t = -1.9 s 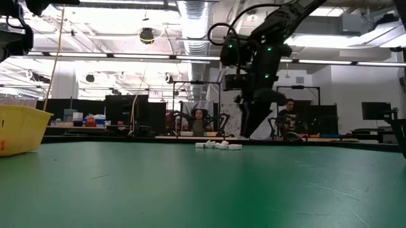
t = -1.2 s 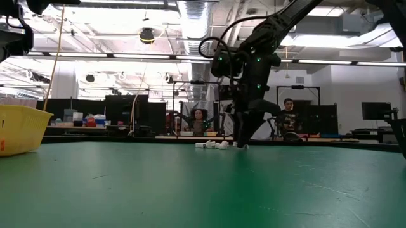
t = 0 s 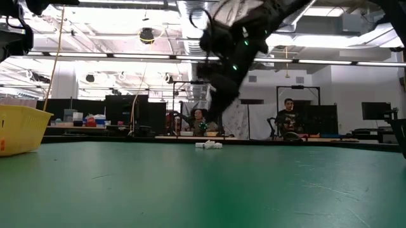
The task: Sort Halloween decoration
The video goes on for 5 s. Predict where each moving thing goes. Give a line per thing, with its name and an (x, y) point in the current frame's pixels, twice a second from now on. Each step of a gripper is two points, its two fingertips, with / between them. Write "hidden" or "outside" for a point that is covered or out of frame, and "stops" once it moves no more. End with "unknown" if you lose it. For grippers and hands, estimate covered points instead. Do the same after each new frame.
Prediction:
small white toy bone: (207, 120) (154, 60) hidden hidden hidden hidden hidden hidden hidden hidden hidden
robot's right gripper: (206, 121)/(206, 121) (143, 43)/(143, 43) outside outside outside outside outside outside (194, 48)/(196, 51) (212, 114)/(214, 115) (214, 134)/(219, 134)

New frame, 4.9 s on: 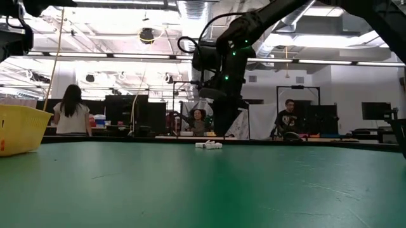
small white toy bone: (209, 144) (209, 144) (207, 144) (205, 144) (203, 144) (201, 144) (200, 145) (200, 145) (200, 145) (199, 145) (192, 141)
small white toy bone: (215, 145) (215, 145) (215, 145) (215, 145) (215, 146) (209, 145) (204, 145) stops
robot's right gripper: (215, 133)/(220, 134) (215, 138)/(222, 139) (210, 143)/(218, 144) (213, 144)/(219, 144) (218, 144)/(218, 144) (204, 125)/(204, 125) (193, 109)/(193, 109) (194, 121)/(210, 124) (188, 127)/(201, 130) (189, 147)/(201, 149) (196, 147)/(196, 147)

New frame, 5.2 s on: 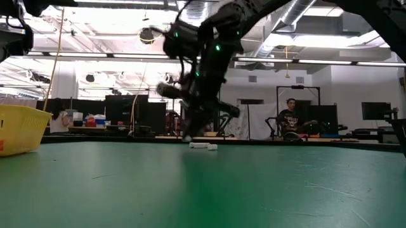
small white toy bone: (187, 138) (132, 98) (56, 19) hidden hidden hidden hidden hidden hidden hidden hidden
robot's right gripper: (186, 138)/(186, 138) (134, 97)/(135, 97) (55, 7)/(55, 8) outside outside outside (23, 39)/(48, 60) (210, 97)/(222, 94) (198, 129)/(220, 127) (197, 149)/(220, 149) (205, 150)/(221, 149)

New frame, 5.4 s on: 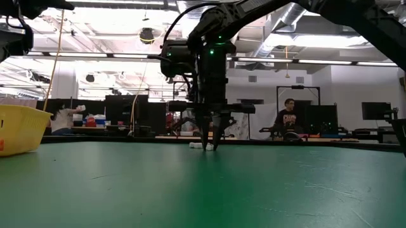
small white toy bone: (209, 147) (200, 141) (152, 105) (89, 56) hidden hidden hidden hidden hidden hidden hidden
robot's right gripper: (211, 150)/(218, 149) (205, 144)/(207, 144) (167, 112)/(168, 113) (76, 39)/(77, 41) outside outside outside outside outside outside/(50, 25) (190, 55)/(195, 57)

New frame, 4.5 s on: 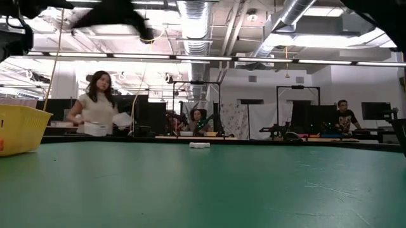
small white toy bone: (202, 145) (202, 145) (202, 145) (202, 145) (202, 145) (202, 145) (185, 126) (119, 63) hidden hidden hidden
robot's right gripper: outside/(50, 25) (190, 55)/(195, 57) (205, 99)/(206, 101) (200, 128)/(199, 128) (204, 146)/(203, 145) (203, 146)/(204, 145) (193, 134)/(193, 134) (134, 77)/(134, 77) outside outside outside

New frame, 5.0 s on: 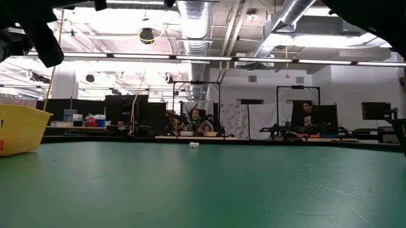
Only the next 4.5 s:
small white toy bone: (194, 145) (194, 145) (194, 145) (194, 145) (194, 145) (194, 145) (193, 145) (150, 103) hidden hidden
robot's right gripper: outside outside (113, 23)/(121, 29) (192, 89)/(200, 90) (190, 130)/(202, 131) (189, 148)/(202, 148) (195, 151)/(195, 151) (167, 112)/(167, 112) outside outside

